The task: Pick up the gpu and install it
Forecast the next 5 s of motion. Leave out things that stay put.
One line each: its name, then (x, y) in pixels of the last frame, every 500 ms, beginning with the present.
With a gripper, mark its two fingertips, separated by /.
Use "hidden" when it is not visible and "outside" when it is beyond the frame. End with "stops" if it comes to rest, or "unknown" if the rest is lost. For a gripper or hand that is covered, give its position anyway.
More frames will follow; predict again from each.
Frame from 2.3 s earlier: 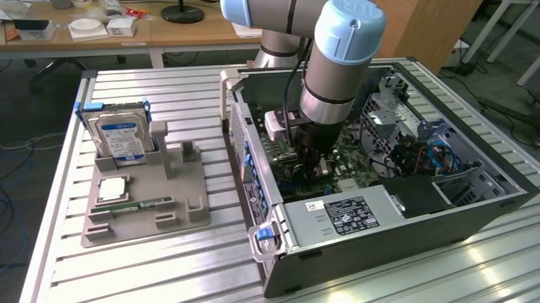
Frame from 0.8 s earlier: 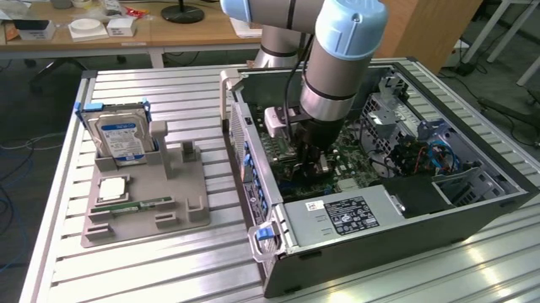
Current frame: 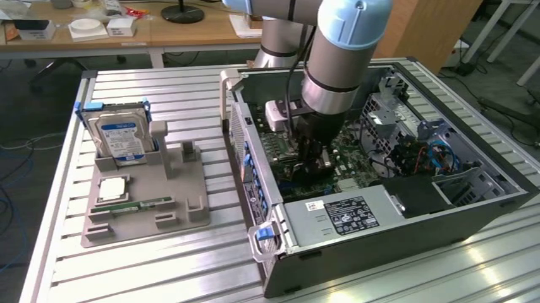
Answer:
gripper: (301, 165)/(305, 175) (302, 162)/(306, 172) (303, 159)/(307, 169) (304, 156)/(308, 166) (305, 157)/(308, 164) (306, 161)/(306, 161) (306, 161)/(306, 161) (306, 161)/(306, 161) (306, 161)/(306, 161) (302, 161)/(302, 161) (298, 162)/(298, 162)

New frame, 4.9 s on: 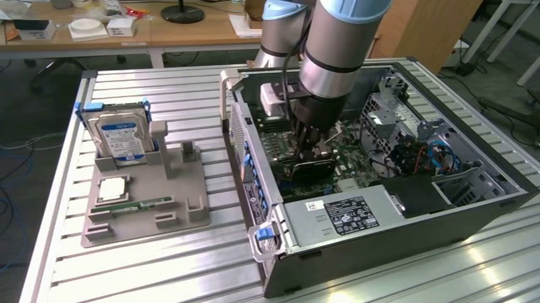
gripper: (298, 162)/(298, 162) (297, 161)/(297, 161) (296, 158)/(296, 159) (293, 156)/(293, 156) (288, 155)/(288, 155) (282, 154)/(282, 154) (277, 152)/(277, 153) (272, 151)/(272, 151) (268, 151)/(268, 151) stops

